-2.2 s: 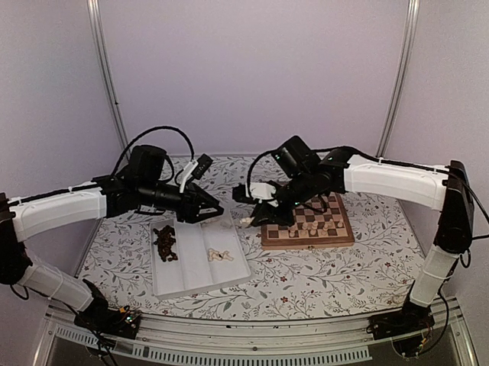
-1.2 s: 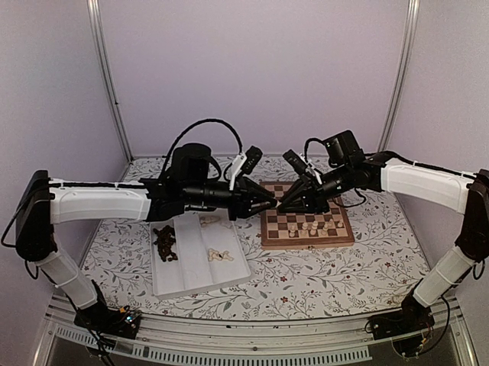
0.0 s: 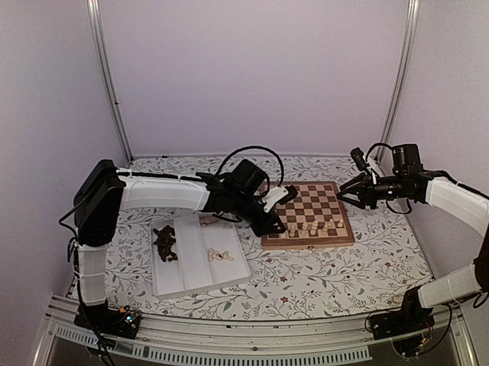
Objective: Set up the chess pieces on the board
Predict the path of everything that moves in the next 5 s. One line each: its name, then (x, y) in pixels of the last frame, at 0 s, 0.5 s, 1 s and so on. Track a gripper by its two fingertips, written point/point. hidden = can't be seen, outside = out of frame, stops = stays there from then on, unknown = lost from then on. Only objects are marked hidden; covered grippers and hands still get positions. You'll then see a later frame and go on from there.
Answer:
light wooden pawn: (228, 256) (228, 256) (228, 256) (228, 256) (228, 256) (228, 256) (228, 256) hidden hidden (225, 259) (227, 243)
light wooden pawn: (223, 255) (223, 255) (223, 255) (223, 255) (223, 255) (223, 255) (223, 255) hidden hidden hidden (226, 245)
robot's left gripper: (283, 229)/(283, 230) (284, 230)/(285, 231) (283, 230)/(284, 231) (284, 229)/(286, 231) (282, 227)/(287, 234) (271, 233)/(277, 244) (231, 240)/(235, 248) (220, 248)/(225, 257) (222, 252)/(225, 259) (219, 258)/(221, 262) (221, 242)/(224, 245)
robot's right gripper: (338, 196)/(341, 189) (338, 196)/(342, 189) (338, 196)/(342, 189) (338, 196)/(341, 189) (338, 197)/(341, 189) (338, 197)/(341, 190) (338, 198)/(341, 191) (338, 198)/(341, 191) (338, 199)/(340, 192) (306, 201)/(306, 193) (262, 216)/(261, 207)

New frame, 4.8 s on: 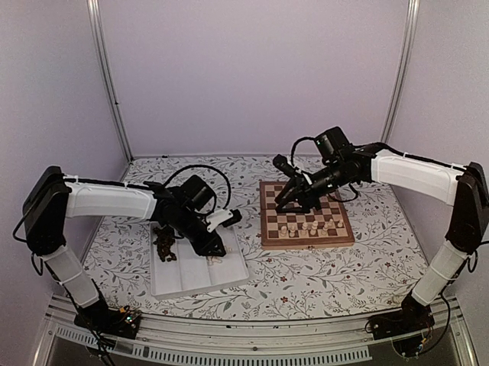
light wooden pawn: (227, 250) (228, 233) (228, 234) (228, 233) (226, 233) (227, 233) (227, 234) (226, 234) (238, 222) (262, 217) (287, 220)
light wooden pawn: (225, 252) (226, 236) hidden hidden (225, 236) stops
robot's left gripper: (221, 251)/(223, 254) (222, 236)/(224, 238) (223, 235)/(225, 237) (223, 233)/(226, 236) (219, 233)/(223, 238) (221, 234)/(225, 238) (222, 235)/(225, 239) (223, 237)/(226, 241) (223, 240)/(224, 242) stops
robot's right gripper: (277, 211)/(277, 202) (242, 234)/(242, 223) (229, 234)/(230, 226) (229, 232)/(230, 230) (229, 232)/(229, 230) (229, 232)/(229, 230) (228, 232)/(229, 230) (228, 232)/(229, 230) (234, 223)/(234, 221) (296, 196)/(297, 194) (321, 213)/(321, 210)

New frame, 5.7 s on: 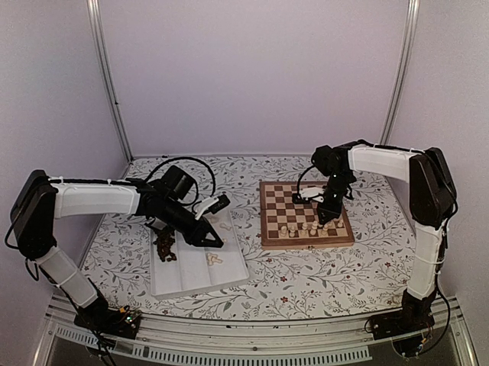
light wooden pawn: (224, 241) (224, 241) (230, 210) (240, 178) (246, 173) (247, 173) (248, 174) (256, 174) (273, 176) (296, 198) (307, 215)
robot's left gripper: (220, 244)/(222, 245) (221, 244)/(222, 245) (230, 227)/(231, 228) (237, 173)/(238, 175) (246, 176)/(247, 177) (249, 178)/(250, 180) (249, 177)/(250, 179) (248, 175)/(251, 178) (225, 160)/(236, 169) (213, 174)/(223, 184) (214, 177)/(224, 186)
robot's right gripper: (322, 223)/(322, 221) (321, 224)/(323, 217) (301, 175)/(304, 169) (262, 166)/(262, 162) (250, 174)/(249, 173) (249, 174)/(248, 173) (249, 173)/(248, 173) (248, 174)/(247, 173) (274, 170)/(275, 169) (296, 196)/(296, 194) (307, 211)/(307, 210)

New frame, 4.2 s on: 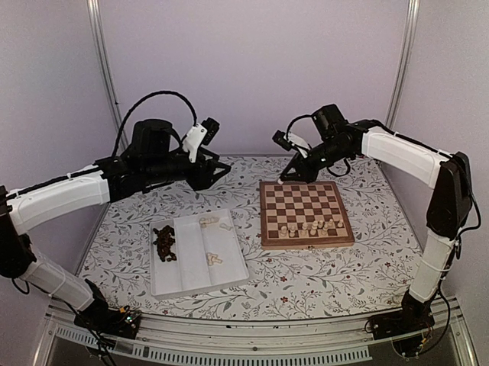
light wooden pawn: (280, 181) (303, 206) (309, 219) (311, 222) stops
robot's left gripper: (218, 159)/(229, 169) (213, 175)/(223, 184) (214, 177)/(224, 187) (215, 181)/(225, 191) (215, 182)/(225, 191) (215, 182)/(225, 192) (216, 185)/(226, 195) (215, 194)/(225, 200) (212, 211)/(221, 218) (202, 212)/(211, 220) (202, 217)/(208, 224)
robot's right gripper: (281, 179)/(282, 177) (303, 203)/(303, 201) (308, 217)/(309, 215) (312, 223)/(313, 222) (311, 223)/(312, 221) (310, 223)/(312, 220) (309, 218)/(312, 213) (301, 197)/(305, 192) (295, 205)/(298, 199) stops

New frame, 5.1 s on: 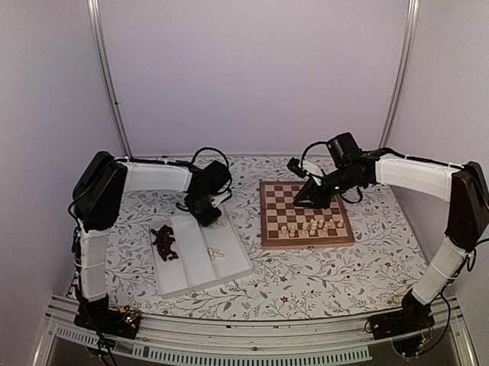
light wooden chess piece: hidden hidden hidden (214, 217) (221, 210) (222, 211) (222, 212) (222, 213) (229, 211) (302, 192) (329, 215)
light wooden chess piece: (222, 223) (218, 224) (215, 227) (212, 232) stops
robot's left gripper: (202, 217)/(207, 223) (198, 220)/(203, 227) (198, 221)/(201, 224) (207, 218)/(210, 221) (214, 213)/(217, 216) (217, 214)/(220, 216) (216, 215)/(222, 219) (215, 220)/(220, 224) (218, 223)/(219, 225) (219, 215)/(220, 217) (213, 219)/(215, 220)
robot's right gripper: (295, 204)/(297, 199) (294, 209)/(296, 204) (293, 206)/(294, 202) (263, 200)/(264, 194) (234, 213)/(235, 211) (227, 211)/(228, 209) (226, 211)/(226, 210) (226, 211)/(226, 210) (231, 209)/(232, 208) (302, 191)/(304, 189) (343, 219)/(345, 217)

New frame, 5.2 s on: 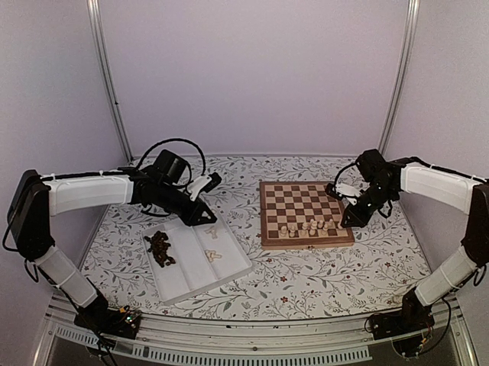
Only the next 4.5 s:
light wooden chess piece: (212, 232) (212, 232) (212, 232) (212, 232) hidden hidden hidden hidden hidden (237, 242)
robot's left gripper: (213, 219)/(214, 220) (213, 221)/(214, 222) (213, 222)/(214, 223) (213, 222)/(214, 223) (213, 223)/(214, 224) (214, 225)/(215, 226) (224, 238)/(225, 239) (230, 251)/(231, 251) (231, 256)/(231, 256) (230, 254)/(231, 257)
robot's right gripper: (343, 225)/(345, 222) (338, 228)/(340, 226) (335, 227)/(337, 225) (334, 229)/(337, 226) (332, 230)/(336, 226) (330, 213)/(334, 207) (266, 225)/(265, 212) (238, 244)/(234, 230) (232, 251)/(228, 241) (232, 250)/(230, 245)

